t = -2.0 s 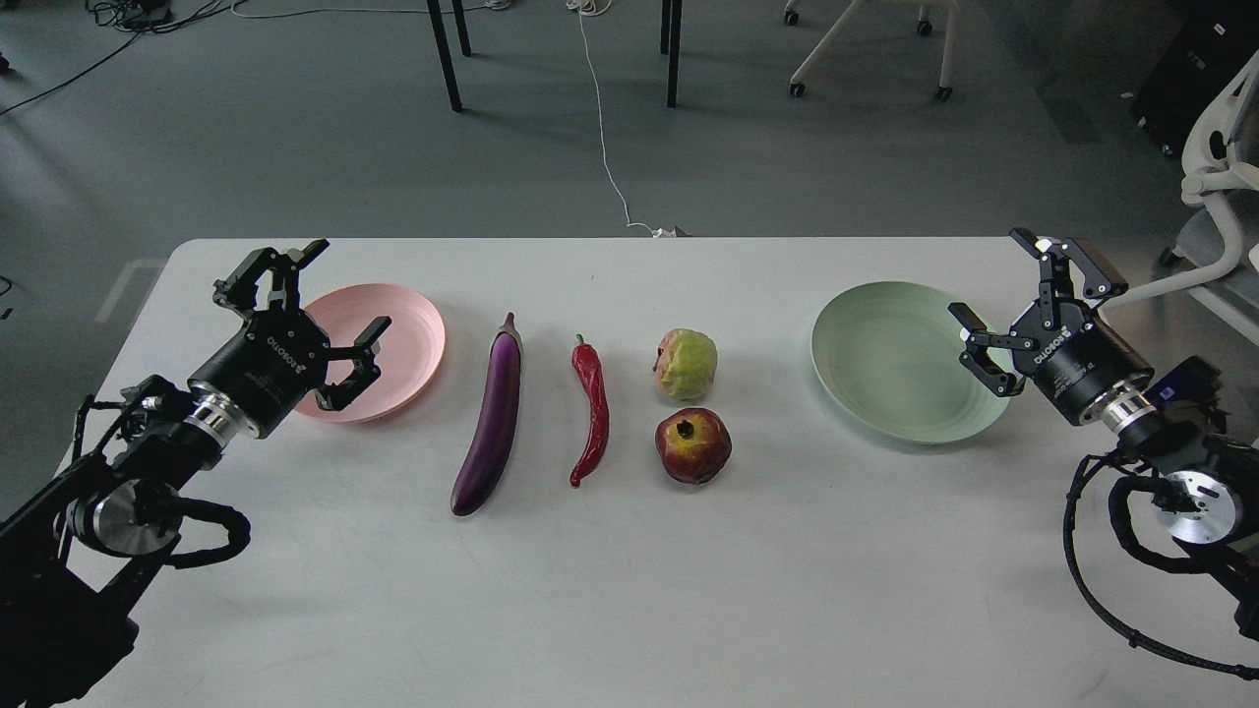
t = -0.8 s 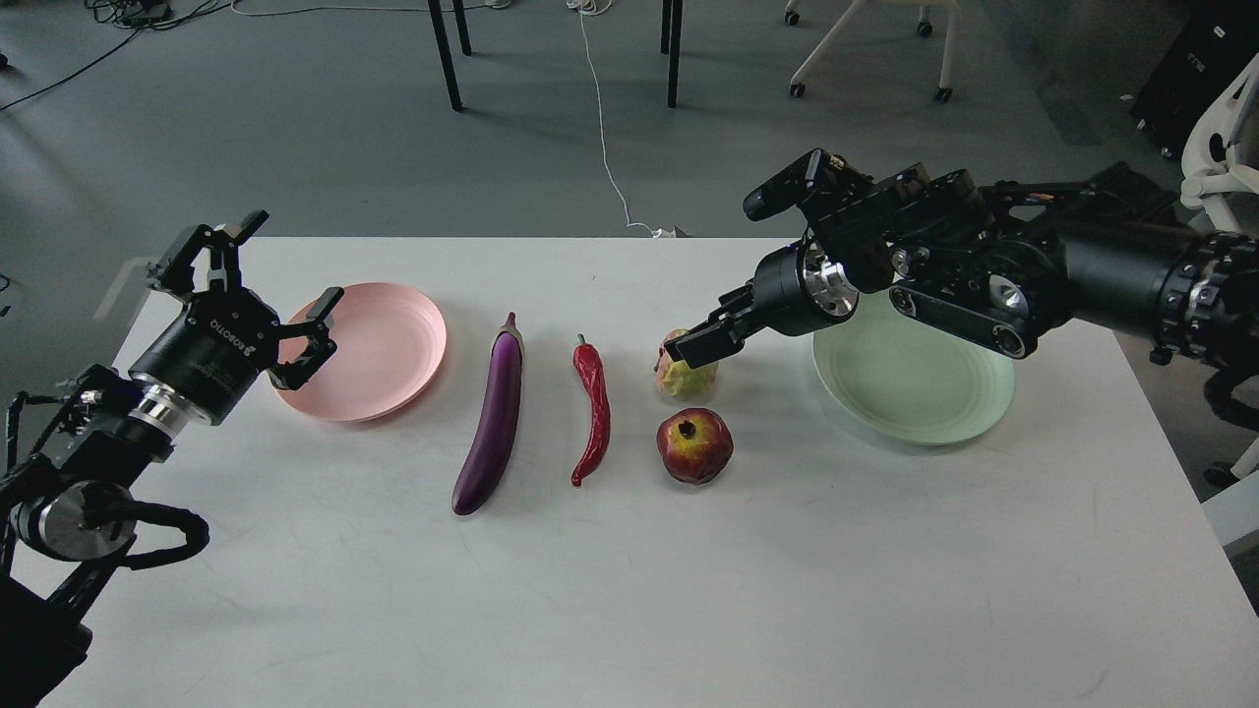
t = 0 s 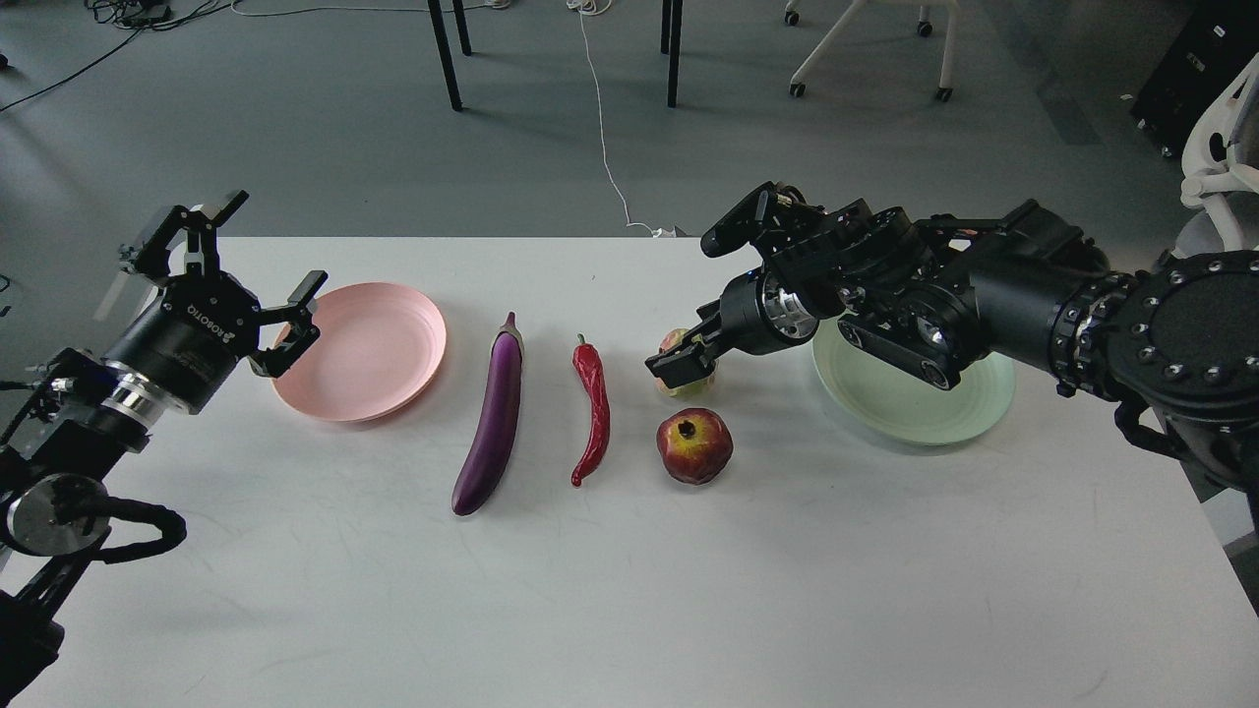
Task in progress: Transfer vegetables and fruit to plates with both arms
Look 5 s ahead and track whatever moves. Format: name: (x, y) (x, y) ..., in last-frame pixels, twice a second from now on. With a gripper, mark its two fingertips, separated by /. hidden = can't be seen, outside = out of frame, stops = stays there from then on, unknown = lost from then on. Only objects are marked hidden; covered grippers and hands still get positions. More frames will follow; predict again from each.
green and pink peach: (685, 364) (685, 364) (685, 364) (685, 364) (685, 364) (686, 361) (659, 344) (730, 319) (843, 324) (956, 328) (973, 342)
robot's left gripper: (247, 198)/(324, 271) (232, 208)/(311, 279) (227, 208)/(307, 279) (221, 213)/(302, 284) (206, 215)/(290, 285) (201, 215)/(286, 285) (196, 214)/(282, 284) (186, 209)/(273, 279) (195, 203)/(283, 274) (188, 207)/(276, 278) (180, 204)/(269, 276)
robot's right gripper: (654, 370)/(702, 324) (675, 356)/(725, 313) (672, 375)/(721, 334) (666, 364)/(718, 329) (673, 375)/(722, 343) (683, 374)/(704, 360) (665, 358)/(686, 343) (821, 297)/(843, 278) (953, 346)/(982, 325) (926, 354)/(979, 311) (753, 377)/(797, 331)

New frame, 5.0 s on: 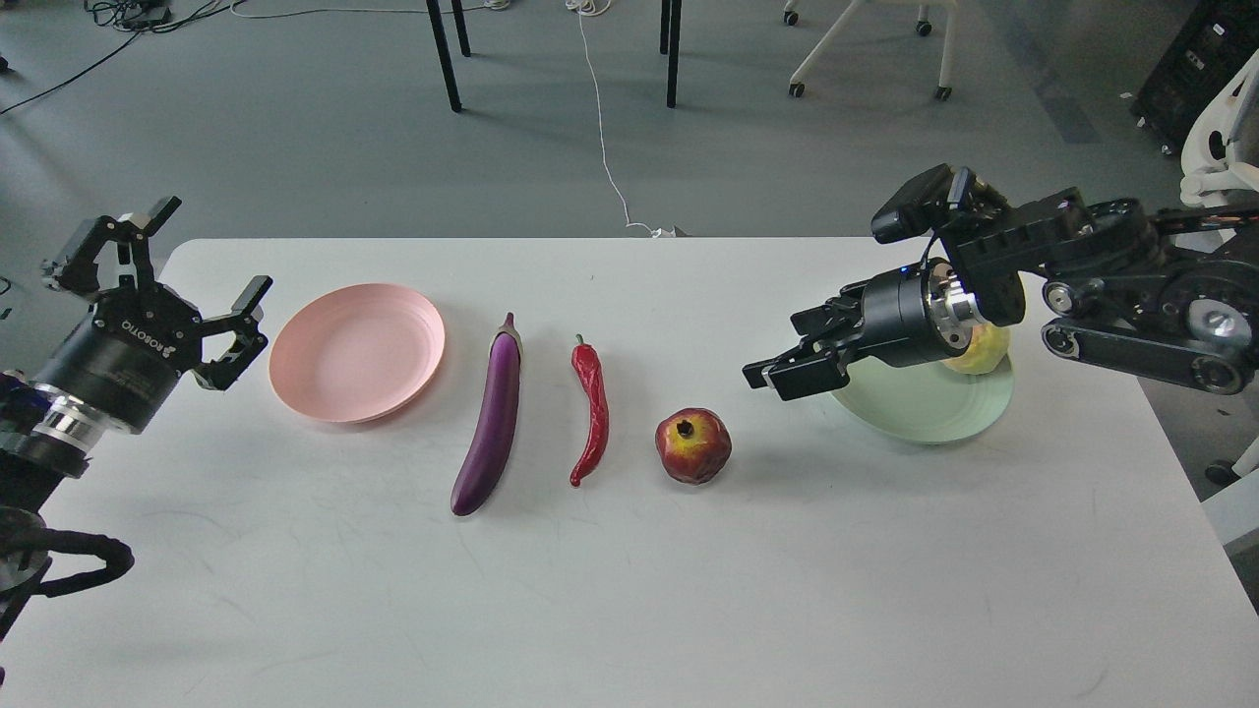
red pomegranate: (692, 444) (692, 444) (692, 444) (692, 444) (696, 450) (776, 344) (939, 345) (884, 368) (913, 374) stops
robot's left gripper: (180, 204)/(268, 277) (177, 203)/(265, 277) (169, 198)/(258, 273) (169, 199)/(259, 273) (169, 199)/(258, 273) (169, 197)/(259, 272) (178, 195)/(268, 270) (172, 187)/(262, 264) (209, 173)/(279, 255) (512, 243)/(477, 267) (649, 373)/(580, 359)
robot's right gripper: (751, 380)/(794, 333) (653, 463)/(685, 401) (662, 469)/(692, 405) (654, 474)/(683, 415) (660, 461)/(674, 432) (742, 330)/(761, 302) (906, 342)/(941, 312) (894, 324)/(949, 289) (1025, 103)/(1004, 179) (1113, 207)/(1042, 275) (1122, 211)/(1051, 280)

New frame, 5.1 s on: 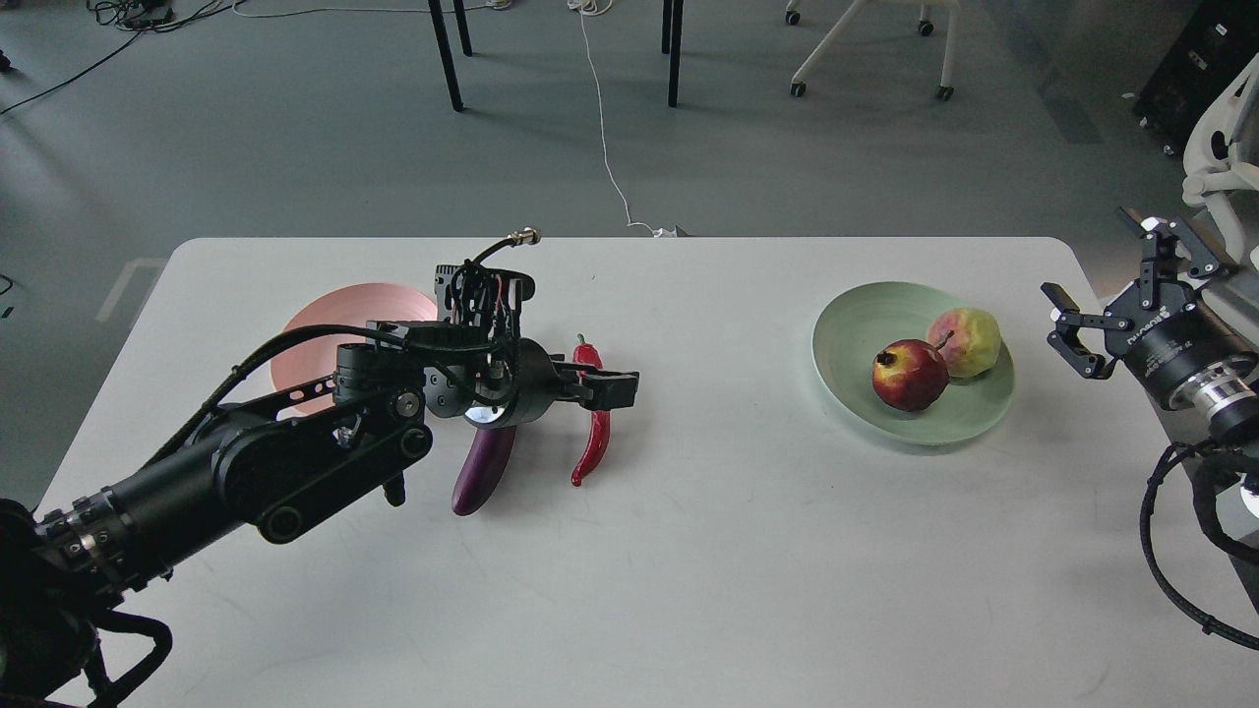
red chili pepper: (594, 409) (594, 409) (594, 409) (620, 396) (617, 319) (386, 324) (348, 362) (368, 364) stops
purple eggplant: (494, 419) (494, 419) (494, 419) hidden (494, 419) (494, 419) (494, 419) (494, 419) (494, 419) (489, 416) (455, 343)
robot's left gripper: (634, 383)/(566, 370) (626, 413)/(558, 401) (617, 425)/(599, 421) (629, 427)/(625, 426) (655, 319)/(650, 319) (383, 353)/(369, 349) (356, 361)/(287, 346) (511, 358)/(451, 337) (525, 431)/(464, 415) (506, 449)/(474, 442) (515, 397)/(510, 396)
robot's right gripper: (1121, 213)/(1050, 281) (1120, 229)/(1051, 297) (1123, 230)/(1055, 298) (1124, 234)/(1056, 302) (1120, 241)/(1052, 308) (1113, 248)/(1047, 315) (1114, 249)/(1047, 316) (1118, 255)/(1053, 321) (1127, 261)/(1061, 328) stops

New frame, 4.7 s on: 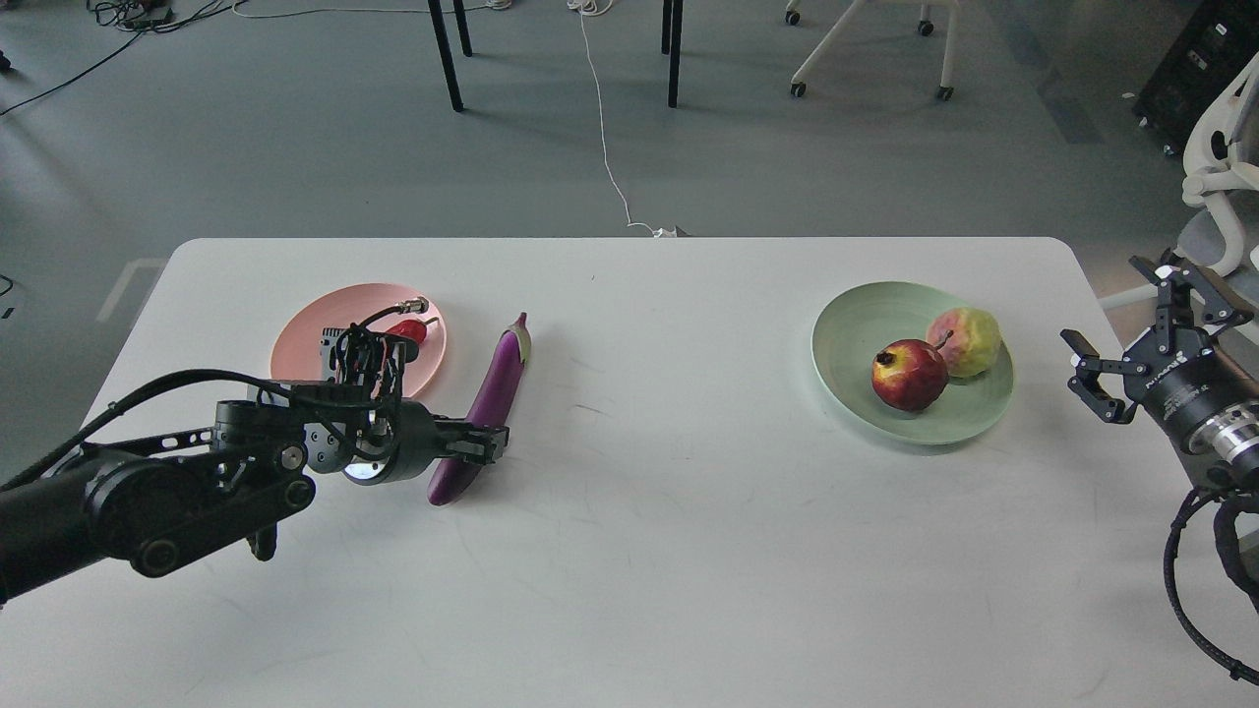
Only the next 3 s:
purple eggplant: (484, 413) (427, 277) (305, 330) (311, 354) stops
robot's left gripper: (490, 443)/(485, 442) (447, 313)/(442, 312) (304, 366)/(294, 361) (322, 392)/(260, 360) (388, 310)/(329, 269) (463, 132)/(470, 203) (395, 219)/(444, 286)
robot's right gripper: (1136, 261)/(1070, 328) (1138, 262)/(1071, 329) (1137, 264)/(1071, 331) (1137, 274)/(1072, 340) (1136, 274)/(1071, 340) (1113, 249)/(1043, 314) (1011, 179)/(943, 250)

